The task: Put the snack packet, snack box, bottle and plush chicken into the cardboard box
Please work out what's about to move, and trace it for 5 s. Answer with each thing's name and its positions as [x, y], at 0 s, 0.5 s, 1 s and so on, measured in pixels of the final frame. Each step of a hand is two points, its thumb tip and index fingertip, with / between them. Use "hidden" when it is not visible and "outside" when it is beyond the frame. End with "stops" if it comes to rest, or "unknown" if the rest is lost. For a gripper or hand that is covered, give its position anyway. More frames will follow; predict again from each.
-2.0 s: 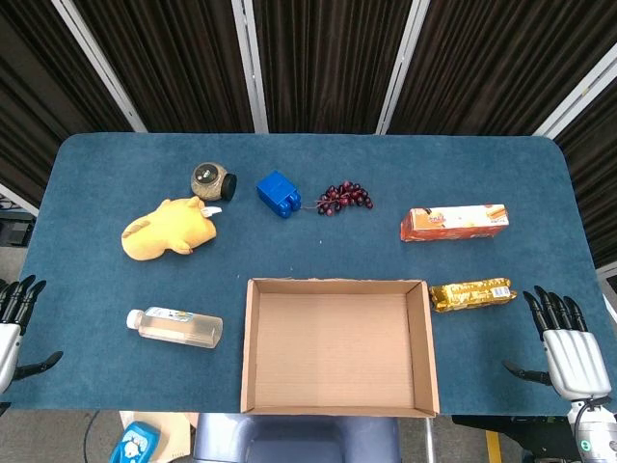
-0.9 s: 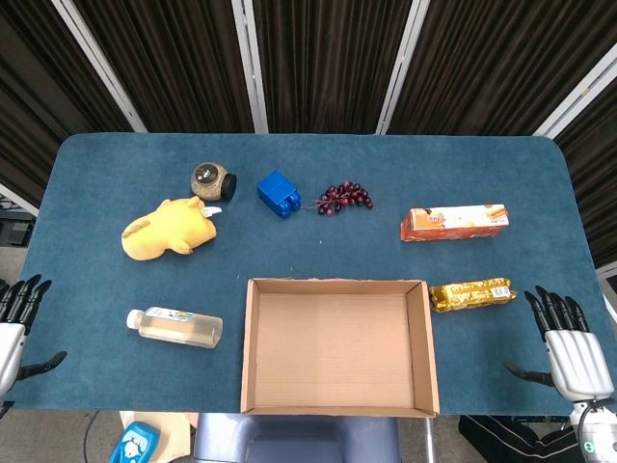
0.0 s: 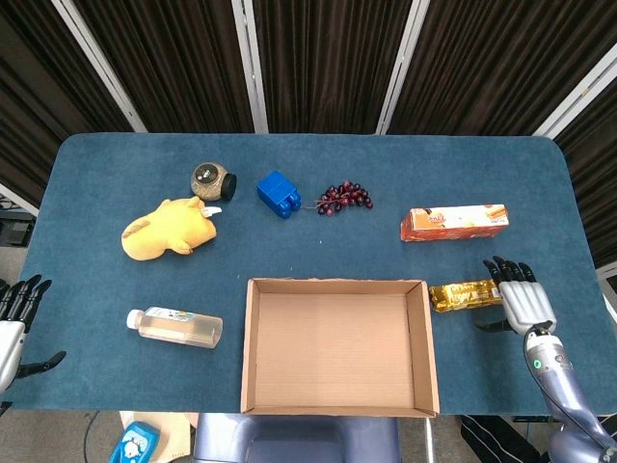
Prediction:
gold snack packet: [472, 294] [472, 294] [466, 287] [449, 257] [397, 319] [363, 324] stops
orange snack box: [454, 223] [454, 223] [454, 223] [454, 223] [454, 223] [454, 223] [454, 223] [454, 223] [454, 223] [453, 223] [448, 209]
right robot hand: [475, 324]/[484, 260] [474, 316]/[482, 274] [466, 302]/[479, 266] [448, 275]/[466, 236] [404, 338]/[411, 290] [385, 348]/[378, 283] [418, 281]/[422, 218] [457, 225]/[471, 168] [473, 230]/[486, 184] [470, 240]/[481, 199] [459, 225]/[476, 191]

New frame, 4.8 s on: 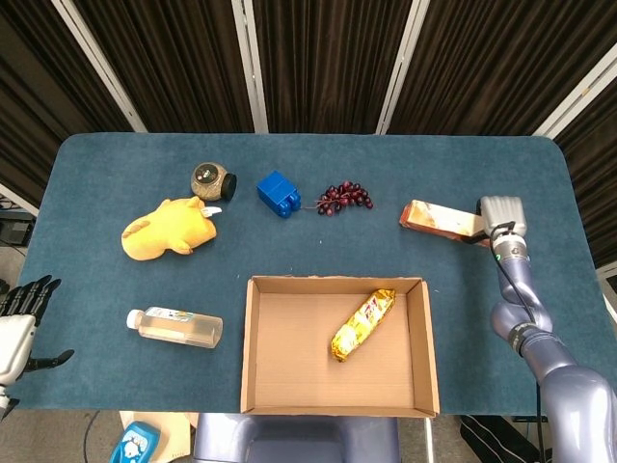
orange snack box: [451, 224] [444, 188] [426, 267] [410, 332] [399, 335] [386, 327] [383, 327] stops
clear plastic bottle: [175, 327] [175, 327] [175, 327] [175, 327] [175, 327] [175, 327] [175, 327] [175, 327] [175, 327] [181, 303] [237, 278]
left robot hand: [74, 350]/[61, 281] [74, 351]/[61, 280] [76, 353]/[63, 281] [78, 355]/[65, 282] [76, 355]/[62, 282] [78, 353]/[65, 280] [99, 344]/[96, 275] [143, 344]/[156, 285] [180, 350]/[197, 305] [187, 323]/[201, 285] [237, 300]/[257, 257]
right robot hand: [464, 238]/[478, 205] [452, 205]/[472, 170] [439, 286]/[453, 243] [429, 352]/[434, 299] [440, 353]/[436, 279] [493, 322]/[516, 249] [532, 317]/[576, 251] [527, 317]/[570, 251] [526, 316]/[570, 249] [528, 315]/[573, 249] [530, 315]/[575, 249]

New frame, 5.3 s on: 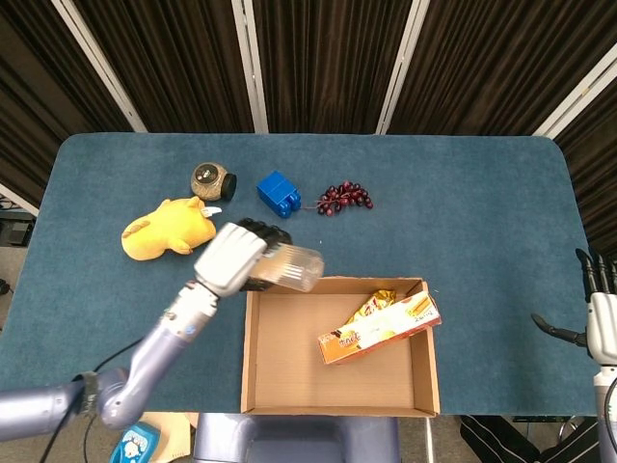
orange snack box: [380, 328] [379, 328] [364, 342] [354, 379] stops
clear plastic bottle: [270, 262] [323, 305] [348, 302] stops
yellow plush chicken: [171, 229] [171, 229] [171, 229] [171, 229] [172, 228] [178, 227] [182, 219] [231, 249] [313, 321] [301, 313] [308, 332]
left robot hand: [267, 287]/[291, 240] [321, 323]/[343, 280] [281, 303]/[302, 232] [154, 252]/[150, 180] [136, 254]/[127, 190] [158, 251]/[152, 195] [163, 243]/[163, 200] [203, 273]/[212, 227] [271, 339]/[300, 291] [262, 341]/[294, 274] [157, 315]/[164, 244]
right robot hand: [531, 314]/[577, 250] [541, 315]/[590, 252] [538, 317]/[584, 253] [530, 319]/[574, 255] [525, 321]/[566, 256] [524, 322]/[564, 256] [525, 323]/[564, 258] [526, 323]/[567, 258] [530, 322]/[573, 258] [532, 324]/[574, 259] [521, 327]/[557, 260]

